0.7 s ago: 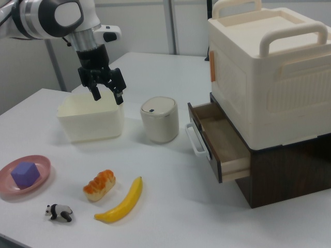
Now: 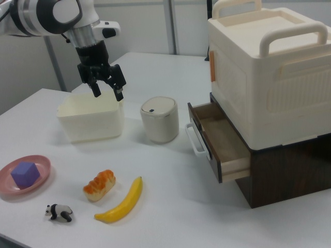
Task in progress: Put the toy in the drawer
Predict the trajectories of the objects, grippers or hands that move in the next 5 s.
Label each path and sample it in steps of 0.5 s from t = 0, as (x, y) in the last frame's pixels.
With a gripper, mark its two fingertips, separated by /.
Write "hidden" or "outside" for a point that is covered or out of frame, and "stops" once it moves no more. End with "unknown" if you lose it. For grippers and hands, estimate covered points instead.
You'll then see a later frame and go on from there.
panda toy: (59, 213) (59, 213) (59, 213) (59, 213) (59, 213) (59, 213) (59, 213) (59, 213) (60, 213) (61, 214) (67, 205)
gripper: (120, 99)/(99, 96) (117, 99)/(96, 96) (109, 106)/(89, 102) (102, 125)/(81, 121) (101, 132)/(80, 128) (98, 144)/(77, 140) (92, 168)/(70, 164) (76, 195)/(55, 189) (69, 210)/(53, 200) (67, 219)/(56, 209) (64, 217)/(58, 212)

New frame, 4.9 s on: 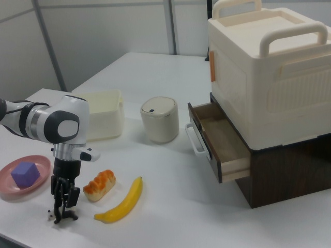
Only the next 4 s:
panda toy: (62, 214) (81, 183) (99, 151) (118, 120) (158, 124) (198, 128) (218, 132) (223, 135) (227, 138)
gripper: (65, 218)/(57, 212) (68, 206)/(63, 202) (79, 165)/(72, 161) (121, 123)/(112, 121) (168, 109)/(157, 110) (207, 109)/(195, 112) (218, 104)/(191, 114) (183, 105)/(159, 107) (141, 94)/(122, 91)

